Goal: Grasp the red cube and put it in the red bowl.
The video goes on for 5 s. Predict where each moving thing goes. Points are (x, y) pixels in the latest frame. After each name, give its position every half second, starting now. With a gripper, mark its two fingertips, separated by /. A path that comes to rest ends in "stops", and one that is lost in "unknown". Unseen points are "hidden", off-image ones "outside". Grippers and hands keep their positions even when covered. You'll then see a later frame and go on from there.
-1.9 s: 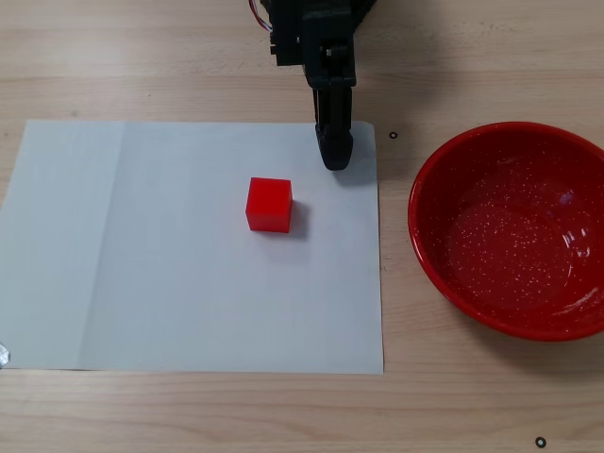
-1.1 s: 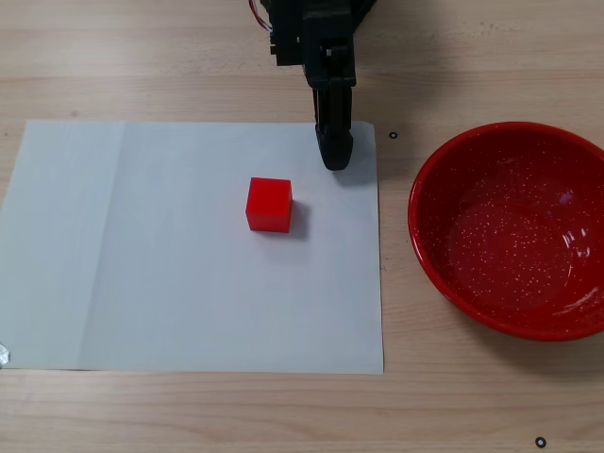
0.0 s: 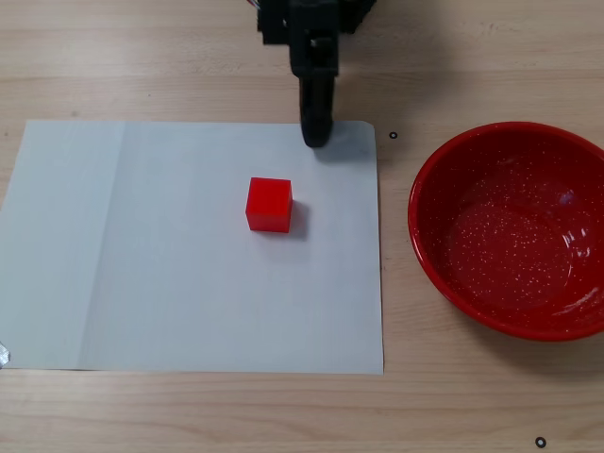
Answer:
black robot gripper: (316, 145)/(316, 141) (300, 106)/(300, 103) (293, 132)/(293, 122) (286, 163)/(287, 145) (279, 193)/(280, 168) (279, 232)/(279, 177) (276, 263)/(277, 176) (279, 266)/(278, 175) (279, 269)/(279, 175) (276, 270)/(277, 178) (275, 248)/(275, 192)

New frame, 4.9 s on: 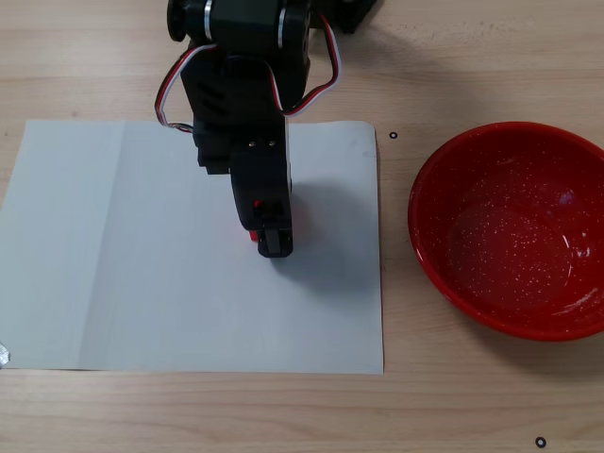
red cube: (271, 215) (271, 208) (310, 196) (413, 177) (486, 176) (505, 207) (524, 237) (535, 256) stops
black robot gripper: (275, 249)/(275, 193) (276, 244)/(275, 185) (324, 234)/(308, 169) (440, 212)/(397, 147) (509, 197)/(463, 146) (512, 202)/(480, 167) (515, 207)/(497, 188) (492, 193)/(483, 184) (428, 148)/(422, 141) (385, 141)/(382, 135) (357, 160)/(355, 154)

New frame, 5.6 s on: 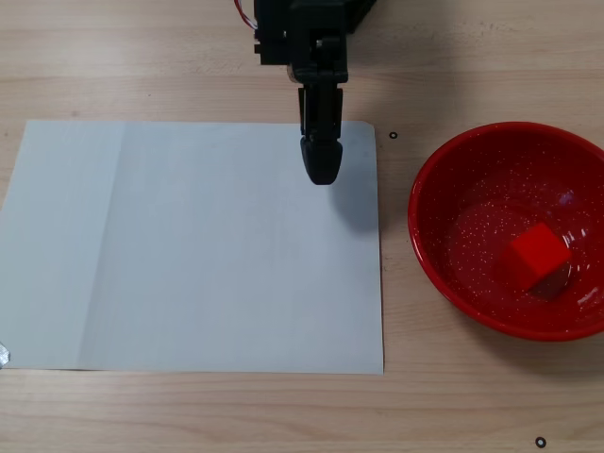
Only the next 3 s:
black robot gripper: (323, 182)/(322, 176) (329, 177)/(328, 172) (335, 173)/(334, 168) (340, 169)/(339, 164) stops

